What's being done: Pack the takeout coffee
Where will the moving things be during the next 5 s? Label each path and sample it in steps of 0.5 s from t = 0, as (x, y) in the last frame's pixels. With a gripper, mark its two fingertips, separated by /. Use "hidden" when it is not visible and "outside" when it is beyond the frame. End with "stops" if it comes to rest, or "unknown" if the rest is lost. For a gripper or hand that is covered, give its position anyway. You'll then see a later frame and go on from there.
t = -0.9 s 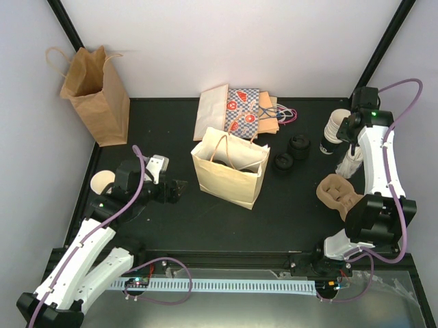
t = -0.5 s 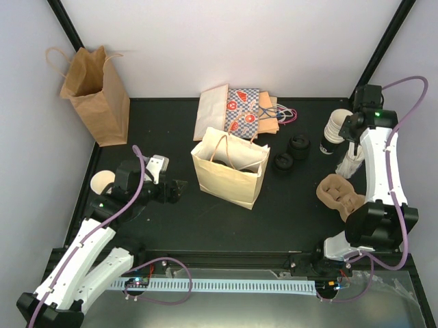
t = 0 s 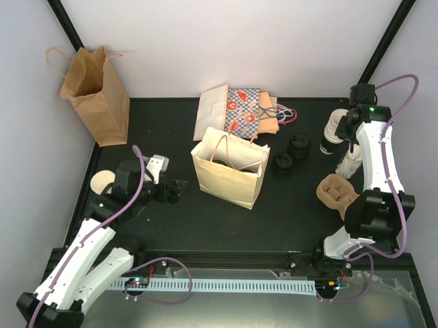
white paper-wrapped straw: (349, 160) (348, 159) (348, 158) (350, 155) (350, 145) (334, 130) (303, 112) (277, 108) (258, 122) (249, 138) (250, 145)
robot's right gripper: (348, 135)/(357, 138) (349, 136)/(356, 138) (353, 136)/(353, 136) (359, 130)/(359, 130) (370, 120)/(370, 120) (364, 109)/(364, 109) (309, 105)/(309, 105) (291, 100)/(291, 100) (276, 114)/(276, 114) (272, 130)/(272, 130) (271, 137)/(271, 137)

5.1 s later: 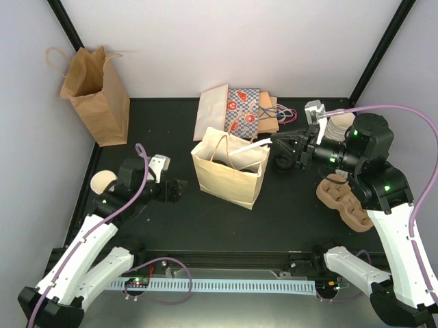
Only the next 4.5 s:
white paper-wrapped straw: (250, 146) (249, 141) (242, 152) (237, 159) stops
robot's left gripper: (164, 178)/(186, 184) (164, 178)/(186, 184) (164, 178)/(186, 184) (164, 178)/(186, 184) (163, 177)/(185, 183) (160, 170)/(183, 174) (141, 163)/(168, 165) (132, 159)/(158, 159) (136, 150)/(162, 153) (136, 150)/(161, 153)
robot's right gripper: (272, 137)/(272, 137) (270, 131)/(270, 131) (248, 122)/(254, 118) (263, 135)/(283, 129) (276, 159)/(301, 152) (275, 165)/(301, 156) (288, 156)/(314, 151) (290, 157)/(315, 153) (296, 150)/(322, 148) (297, 150)/(322, 148)

